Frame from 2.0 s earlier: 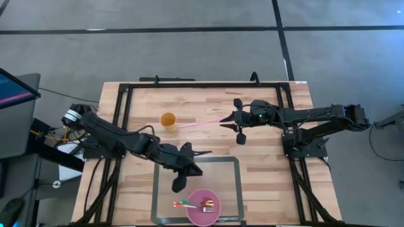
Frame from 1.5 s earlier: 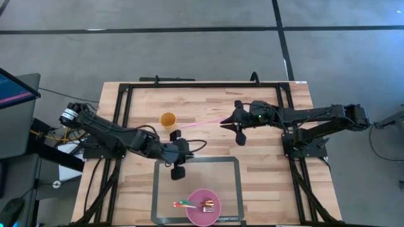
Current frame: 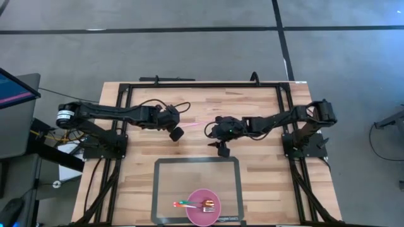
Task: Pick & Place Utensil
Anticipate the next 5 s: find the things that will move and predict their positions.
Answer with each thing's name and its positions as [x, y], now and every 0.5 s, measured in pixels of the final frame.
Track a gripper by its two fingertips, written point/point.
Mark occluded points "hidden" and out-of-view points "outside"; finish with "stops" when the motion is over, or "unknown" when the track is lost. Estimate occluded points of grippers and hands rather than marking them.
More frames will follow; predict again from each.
orange cup: hidden hidden hidden [178, 147] [176, 170] stops
robot's left gripper: [175, 121]/[176, 123] [173, 123]/[173, 124] [176, 130]/[177, 130] [183, 150]/[183, 150] [174, 176]/[174, 176] [171, 173]/[171, 174] [172, 173]/[172, 174] [176, 172]/[176, 175] [180, 167]/[180, 170] [187, 149]/[187, 153] [187, 129]/[189, 131]
robot's right gripper: [207, 145]/[207, 137] [207, 143]/[207, 135] [207, 143]/[207, 135] [207, 143]/[207, 135] [207, 143]/[207, 135] [207, 142]/[207, 136] [207, 142]/[207, 136] [207, 142]/[207, 136] [206, 142]/[206, 135] [204, 135]/[205, 128] [205, 127]/[207, 120]

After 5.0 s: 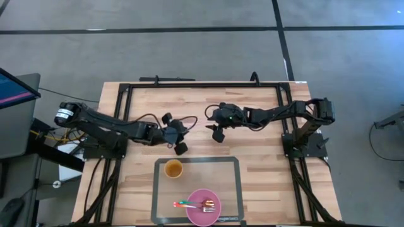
pink straw: [203, 123] [203, 123] [203, 123] [203, 123] [203, 122] [202, 120] [202, 116] [207, 113] [205, 121] [206, 119] [211, 123]
robot's left gripper: [187, 129]/[189, 131] [187, 127]/[189, 130] [188, 127]/[189, 130] [188, 127]/[189, 130] [188, 127]/[189, 130] [188, 128]/[189, 130] [188, 133]/[189, 136] [189, 136]/[190, 139] [195, 136]/[196, 139] [200, 143]/[200, 147] [199, 149]/[199, 152]
robot's right gripper: [205, 127]/[207, 120] [208, 124]/[211, 118] [212, 121]/[215, 115] [210, 121]/[214, 117] [213, 121]/[213, 120] [210, 126]/[210, 125] [209, 123]/[209, 123] [223, 118]/[223, 118] [226, 125]/[226, 125] [217, 132]/[217, 132] [234, 129]/[234, 129]

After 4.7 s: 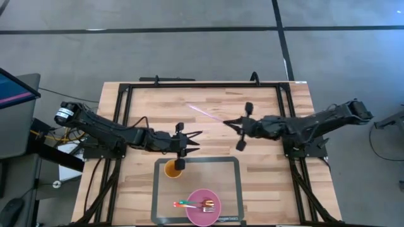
pink straw: [207, 114] [213, 128] [210, 138] [201, 140] [206, 144] [201, 143] [201, 143] [200, 142] [199, 142] [193, 142] [181, 145]
robot's left gripper: [199, 145]/[200, 149] [200, 148]/[200, 151] [204, 144]/[204, 148] [204, 144]/[204, 148] [204, 143]/[204, 147] [204, 141]/[204, 145] [204, 141]/[205, 145] [205, 143]/[205, 143] [205, 144]/[205, 145] [201, 144]/[201, 145] [180, 143]/[180, 143]
robot's right gripper: [224, 123]/[224, 123] [238, 139]/[238, 139] [222, 139]/[222, 139] [214, 140]/[214, 140] [221, 140]/[221, 140] [216, 140]/[216, 140] [216, 140]/[216, 140] [216, 136]/[215, 135] [216, 138]/[215, 132] [216, 141]/[215, 132] [216, 142]/[215, 133]

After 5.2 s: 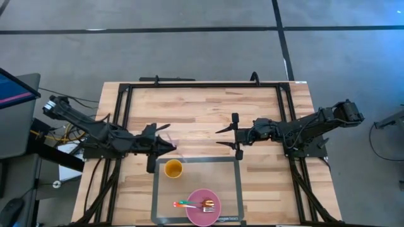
orange cup: [174, 168] [169, 176] [165, 184] [163, 187] stops
pink straw: [175, 146] [175, 147] [174, 148] [169, 160] [163, 173] [158, 180] [165, 162] [175, 150] [181, 146] [183, 144] [185, 143]
robot's left gripper: [176, 147]/[176, 148] [171, 154]/[171, 154] [173, 149]/[173, 150] [173, 158]/[173, 158] [159, 184]/[159, 185] [157, 185]/[157, 185] [169, 158]/[169, 158] [182, 152]/[182, 153] [186, 146]/[186, 146] [186, 145]/[186, 146] [185, 143]/[185, 150]
robot's right gripper: [216, 142]/[215, 133] [216, 142]/[215, 134] [216, 139]/[215, 130] [215, 136]/[215, 128] [215, 136]/[215, 129] [211, 142]/[210, 134] [190, 153]/[189, 146] [187, 153]/[185, 146] [186, 150]/[186, 145] [186, 146]/[186, 146] [189, 144]/[189, 144]

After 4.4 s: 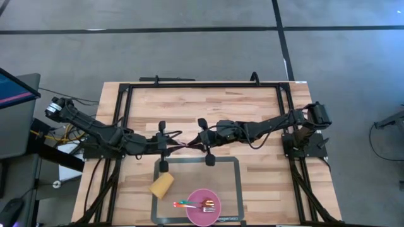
orange cup: [162, 186] [162, 186] [162, 186] [162, 186] [162, 186] [162, 186] [163, 185] [169, 180] [170, 178] [172, 170] [173, 169]
pink straw: [182, 144] [184, 144] [190, 139] [196, 133] [198, 131] [199, 131] [199, 131] [198, 132] stops
robot's left gripper: [186, 145]/[186, 146] [186, 142]/[186, 148] [181, 151]/[181, 158] [181, 163]/[180, 169] [162, 184]/[160, 190] [153, 190]/[151, 195] [156, 188]/[155, 192] [162, 181]/[162, 181] [164, 168]/[164, 168] [167, 162]/[168, 162] [169, 161]/[169, 163]
robot's right gripper: [186, 147]/[186, 146] [188, 146]/[188, 146] [198, 141]/[198, 140] [202, 137]/[202, 137] [202, 136]/[202, 136] [201, 135]/[201, 135] [199, 134]/[199, 134] [199, 137]/[199, 137] [200, 139]/[200, 139] stops

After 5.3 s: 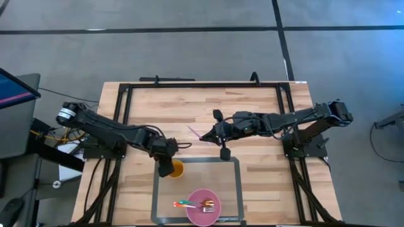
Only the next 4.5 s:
pink straw: [197, 134] [196, 134] [184, 151] [181, 155] [177, 160] [178, 161] [187, 158] [219, 147] [228, 148] [228, 149]
robot's left gripper: [171, 161]/[171, 163] [171, 150]/[172, 152] [172, 136]/[173, 138] [172, 136]/[173, 139] [172, 136]/[173, 138] [172, 136]/[173, 139] [172, 136]/[173, 139] [170, 130]/[171, 132] [164, 121]/[164, 123] [194, 130]/[195, 132]
robot's right gripper: [200, 140]/[200, 140] [198, 140]/[198, 140] [183, 156]/[183, 156] [177, 163]/[177, 163] [175, 161]/[175, 160] [176, 164]/[175, 157] [181, 154]/[180, 145] [205, 135]/[204, 127] [212, 135]/[211, 130] [231, 124]/[230, 119]

